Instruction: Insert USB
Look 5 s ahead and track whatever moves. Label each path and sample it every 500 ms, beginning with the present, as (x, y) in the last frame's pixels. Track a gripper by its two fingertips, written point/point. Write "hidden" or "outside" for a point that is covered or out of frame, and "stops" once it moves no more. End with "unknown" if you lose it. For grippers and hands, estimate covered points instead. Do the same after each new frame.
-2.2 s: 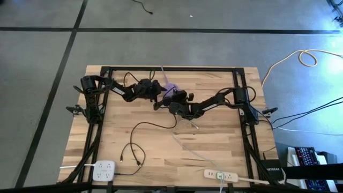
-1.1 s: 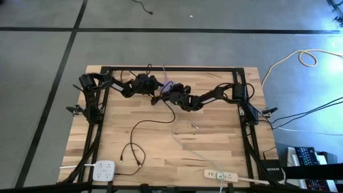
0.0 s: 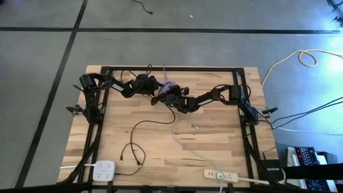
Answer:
robot's right gripper: (171, 85)/(171, 85) (171, 86)/(171, 86) (171, 87)/(171, 87) (169, 89)/(170, 89) (170, 90)/(171, 90) (169, 91)/(170, 90) (166, 91)/(171, 89) (166, 91)/(172, 88) (166, 89)/(171, 86) (167, 92)/(171, 90) (166, 96)/(170, 94)

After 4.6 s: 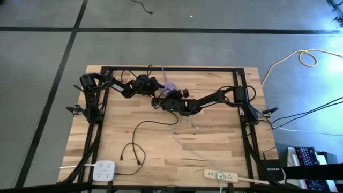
robot's right gripper: (168, 93)/(171, 91) (166, 97)/(170, 95) (169, 97)/(173, 95) (169, 99)/(173, 96) (170, 99)/(173, 97) (171, 99)/(171, 99) (173, 94)/(173, 94) (172, 91)/(172, 91) stops

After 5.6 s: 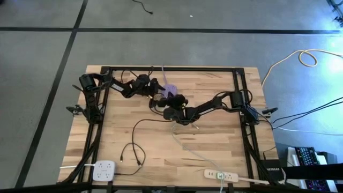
robot's right gripper: (169, 92)/(169, 92) (170, 95)/(171, 94) (166, 103)/(169, 98) (166, 105)/(168, 100) (165, 102)/(167, 98) (165, 101)/(167, 97) (165, 99)/(167, 95) (166, 99)/(168, 95) (166, 102)/(168, 98) stops

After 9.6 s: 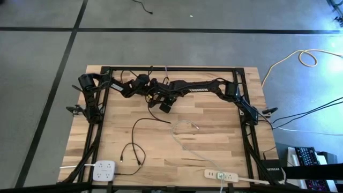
robot's left gripper: (165, 91)/(165, 102) (165, 91)/(165, 102) (165, 93)/(163, 104) (163, 90)/(161, 102) (163, 84)/(161, 96) (164, 82)/(165, 94) (164, 83)/(166, 93) (166, 83)/(168, 93) (166, 85)/(166, 96) (163, 87)/(161, 97) (162, 87)/(159, 98)
robot's right gripper: (168, 102)/(168, 101) (169, 101)/(170, 101) (172, 100)/(172, 100) (166, 100)/(166, 100) (166, 95)/(166, 95) (164, 94)/(164, 94) (169, 89)/(169, 89) (170, 89)/(170, 89) (170, 88)/(170, 88) (168, 88)/(168, 88) (165, 89)/(165, 89)

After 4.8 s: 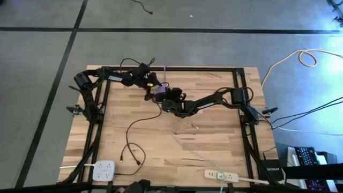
purple round power hub: (162, 92) (165, 92) (167, 91) (170, 91) (173, 90) stops
robot's left gripper: (162, 86)/(160, 97) (162, 87)/(160, 98) (166, 88)/(165, 100) (168, 86)/(168, 98) (169, 84)/(170, 96) (170, 83)/(172, 94) (170, 83)/(172, 94) (169, 82)/(171, 94) (169, 83)/(171, 94) (170, 83)/(172, 95) (171, 85)/(173, 97)
robot's right gripper: (167, 88)/(167, 88) (166, 91)/(166, 91) (174, 95)/(174, 95) (173, 92)/(173, 92) (174, 92)/(174, 92) (175, 89)/(175, 89) (177, 86)/(177, 86) (176, 86)/(176, 86) (175, 87)/(175, 87) (176, 85)/(176, 85) (178, 86)/(178, 86)

